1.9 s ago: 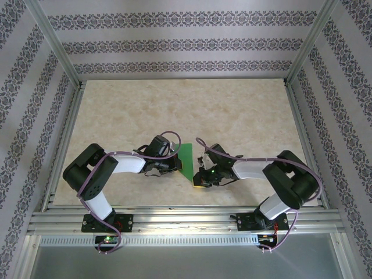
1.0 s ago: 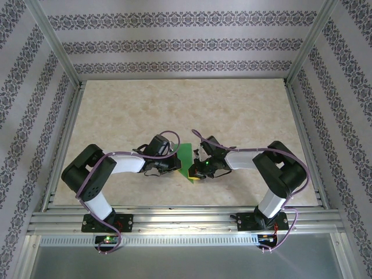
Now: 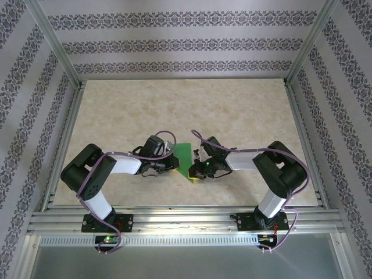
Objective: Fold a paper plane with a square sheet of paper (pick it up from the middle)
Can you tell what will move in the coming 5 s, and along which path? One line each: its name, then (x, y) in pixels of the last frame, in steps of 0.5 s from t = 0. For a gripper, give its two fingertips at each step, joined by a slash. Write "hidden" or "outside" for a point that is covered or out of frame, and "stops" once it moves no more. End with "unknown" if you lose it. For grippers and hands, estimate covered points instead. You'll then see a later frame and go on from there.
robot's left gripper: (179, 165)/(179, 165) (169, 160)/(170, 160) (166, 154)/(169, 153) (167, 160)/(170, 158) (168, 161)/(172, 159) (168, 159)/(172, 157) (171, 157)/(174, 153) (168, 157)/(172, 153) (172, 157)/(175, 154) (175, 152)/(175, 151) (170, 147)/(170, 147)
robot's right gripper: (189, 177)/(189, 177) (189, 177)/(189, 177) (190, 168)/(192, 169) (193, 163)/(197, 165) (191, 163)/(193, 164) (192, 162)/(192, 162) (193, 162)/(193, 162) (193, 162)/(193, 162) (194, 162)/(194, 162) (197, 157)/(201, 159) (192, 173)/(197, 168)

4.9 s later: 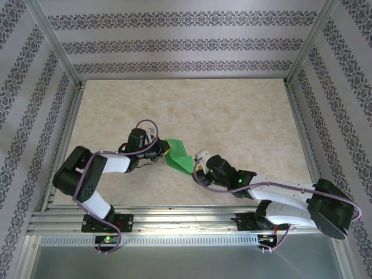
robot's left gripper: (171, 146)/(171, 146) (170, 147)/(170, 147) (170, 148)/(170, 148) (170, 148)/(170, 148) (170, 147)/(170, 147) (165, 148)/(168, 144) (156, 146)/(161, 141) (157, 148)/(161, 143) (162, 151)/(165, 148) (169, 150)/(170, 148) (171, 151)/(173, 149)
robot's right gripper: (193, 172)/(198, 168) (184, 173)/(188, 167) (184, 172)/(188, 166) (185, 169)/(187, 166) (185, 168)/(186, 167) (185, 166)/(185, 166) (183, 164)/(183, 164) (183, 167)/(183, 167) (182, 164)/(182, 164) stops

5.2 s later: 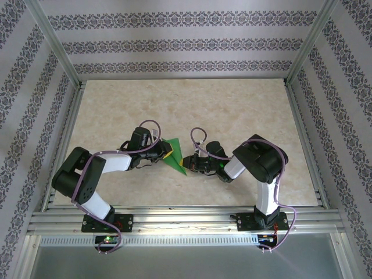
robot's left gripper: (172, 151)/(173, 149) (175, 150)/(176, 149) (176, 150)/(177, 149) (177, 147)/(178, 146) (176, 148)/(177, 148) (176, 151)/(176, 150) (176, 151)/(177, 149) (175, 146)/(176, 145) (179, 149)/(180, 148) stops
robot's right gripper: (180, 163)/(180, 163) (181, 163)/(181, 163) (182, 163)/(182, 163) (182, 163)/(182, 163) (182, 163)/(182, 163) (182, 163)/(182, 163) (182, 163)/(182, 163) (182, 163)/(182, 163) (182, 163)/(182, 163) (184, 163)/(186, 164) (186, 161)/(190, 163)

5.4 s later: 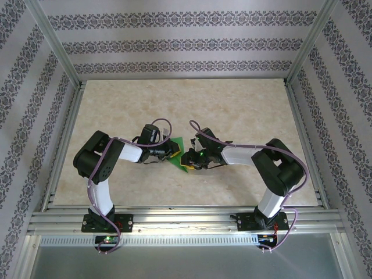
robot's right gripper: (181, 164)/(185, 166) (183, 166)/(184, 167) (184, 168)/(186, 169) (185, 169)/(186, 170) (185, 169)/(187, 170) (185, 171)/(187, 172) (186, 171)/(188, 171) (187, 172)/(187, 172) (188, 173)/(188, 173) (190, 175)/(190, 175) (191, 168)/(193, 168)

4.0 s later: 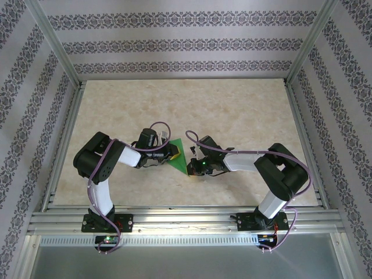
robot's right gripper: (188, 173)/(188, 173) (190, 175)/(190, 175) (191, 168)/(193, 168) (177, 166)/(177, 166) (182, 169)/(182, 169) (184, 172)/(184, 172) (188, 177)/(188, 177) (190, 167)/(190, 167) (180, 162)/(180, 162) (181, 166)/(181, 166) (183, 168)/(183, 168)

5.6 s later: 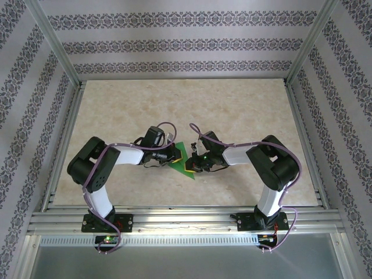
robot's left gripper: (182, 157)/(182, 157) (182, 159)/(182, 159) (176, 153)/(176, 153) (166, 144)/(166, 144) (170, 140)/(170, 140) (180, 154)/(180, 153) stops
robot's right gripper: (185, 170)/(185, 170) (187, 171)/(187, 171) (187, 171)/(187, 171) (187, 171)/(187, 171) (186, 171)/(186, 171) (186, 171)/(187, 171) (188, 172)/(189, 172) (181, 164)/(181, 164) (186, 171)/(186, 171) (196, 181)/(196, 181) (184, 164)/(184, 164)

